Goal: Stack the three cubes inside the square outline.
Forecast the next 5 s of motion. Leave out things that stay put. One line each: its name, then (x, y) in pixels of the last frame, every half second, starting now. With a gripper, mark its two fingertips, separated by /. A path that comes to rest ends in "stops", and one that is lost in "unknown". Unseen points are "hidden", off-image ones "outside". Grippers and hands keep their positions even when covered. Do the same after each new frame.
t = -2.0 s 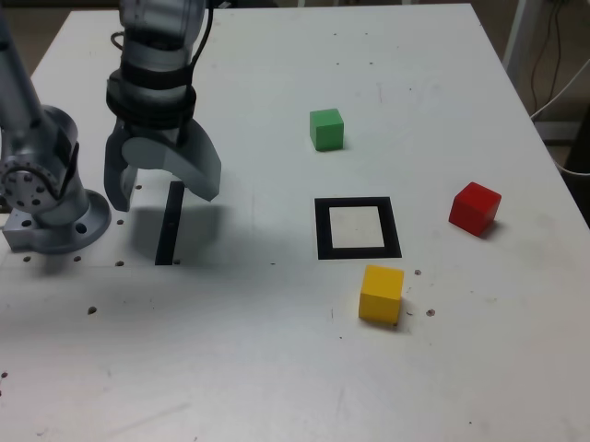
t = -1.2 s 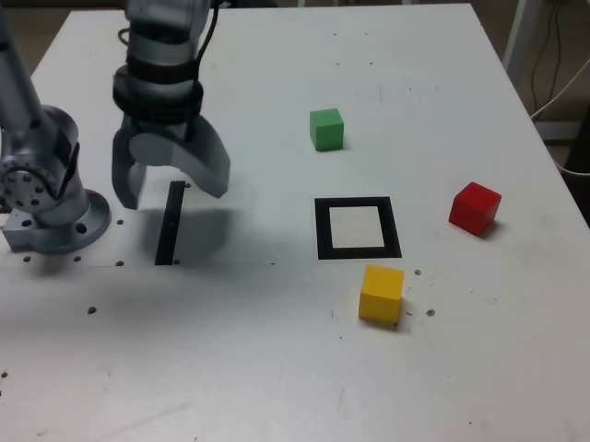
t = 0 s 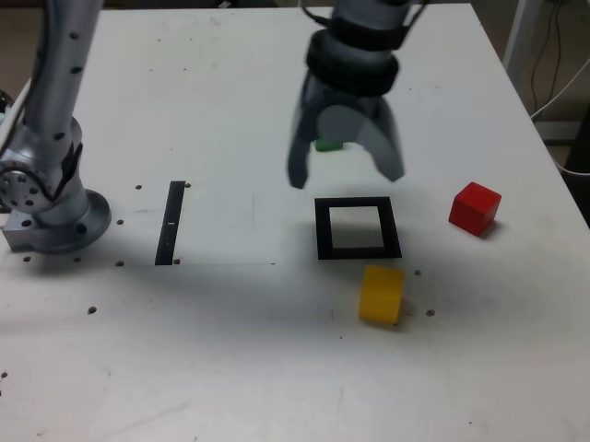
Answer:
red cube: (475, 209) (475, 209) (475, 209) (475, 209) (475, 209) (475, 209) (475, 209) (474, 209) (472, 209) (461, 203) (419, 179)
gripper: (380, 199)/(300, 178) (473, 198)/(390, 181) (529, 202)/(441, 189) (530, 212)/(444, 193) (516, 224)/(439, 186) (511, 240)/(438, 199) (511, 245)/(455, 212) (495, 229)/(461, 210) (495, 230)/(461, 210) (489, 225)/(453, 206) (445, 194)/(407, 179)

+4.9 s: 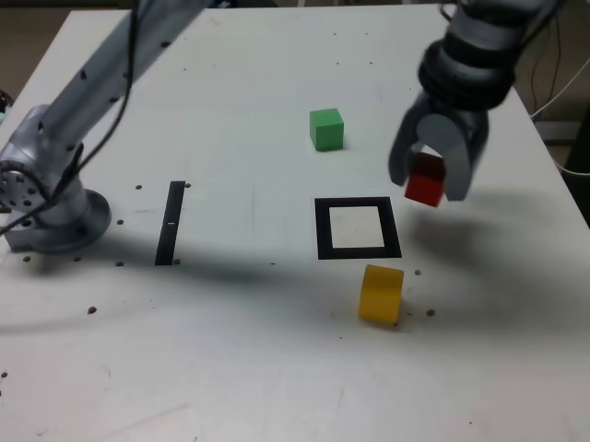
red cube: (427, 180) (386, 177) (358, 185) (355, 204) (358, 212) (358, 213) (358, 214) (358, 214) (358, 214) (358, 214) hidden
gripper: (452, 199)/(415, 183) (406, 178)/(367, 168) (380, 201)/(341, 194) (382, 215)/(344, 209) (381, 225)/(341, 220) (408, 229)/(333, 218) (401, 208)/(324, 198) (393, 187)/(314, 178) (396, 220)/(310, 205) (425, 288)/(332, 263) (423, 309)/(334, 281)

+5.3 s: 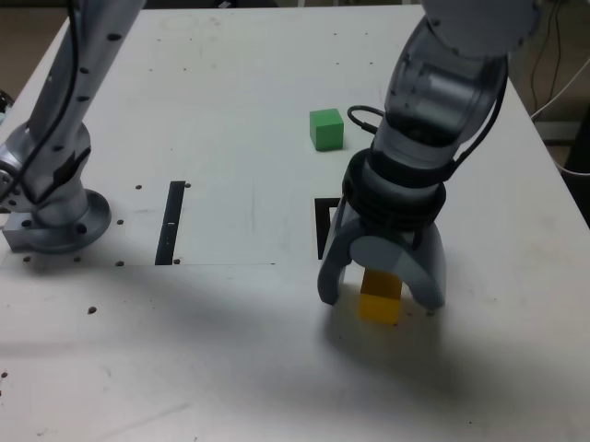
yellow cube: (381, 295) (381, 295) (372, 279) (364, 263) (356, 241) (351, 191) (351, 168) (355, 172) (358, 183) (359, 189) (360, 190)
gripper: (420, 318)/(337, 290) (393, 319)/(344, 302) (387, 311)/(346, 298) (387, 311)/(347, 298) (378, 259)/(334, 247) (376, 201)/(335, 193) (370, 182)/(331, 174) (376, 190)/(337, 182) (377, 203)/(339, 194) (409, 212)/(337, 195) (412, 213)/(334, 194)

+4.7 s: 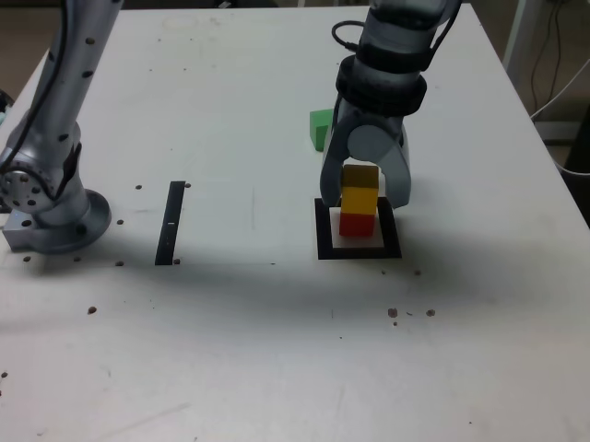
green cube: (326, 130) (326, 130) (326, 130) (326, 130) (326, 130) (326, 130) (326, 130) (326, 130) (323, 130) (320, 125) (321, 109)
gripper: (414, 214)/(337, 197) (411, 201)/(331, 183) (405, 150)/(324, 135) (373, 111)/(300, 102) (367, 111)/(300, 102) (365, 122)/(302, 113) (361, 142)/(302, 131) (331, 143)/(303, 137) (328, 141)/(304, 137) (327, 140)/(303, 136) (331, 112)/(303, 107)

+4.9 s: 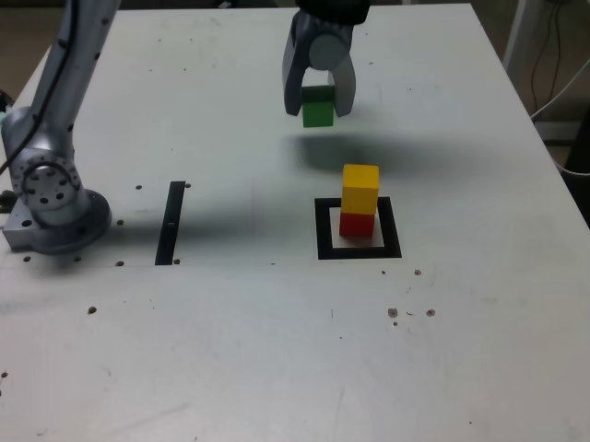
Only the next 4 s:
green cube: (318, 106) (332, 119) (346, 133) (355, 145) (360, 155) (360, 159) stops
gripper: (328, 119)/(302, 114) (340, 111)/(311, 105) (362, 134)/(330, 128) (373, 164)/(341, 156) (374, 170)/(342, 162) (414, 179)/(336, 158) (418, 161)/(337, 142) (417, 140)/(333, 124) (338, 133)/(256, 115)

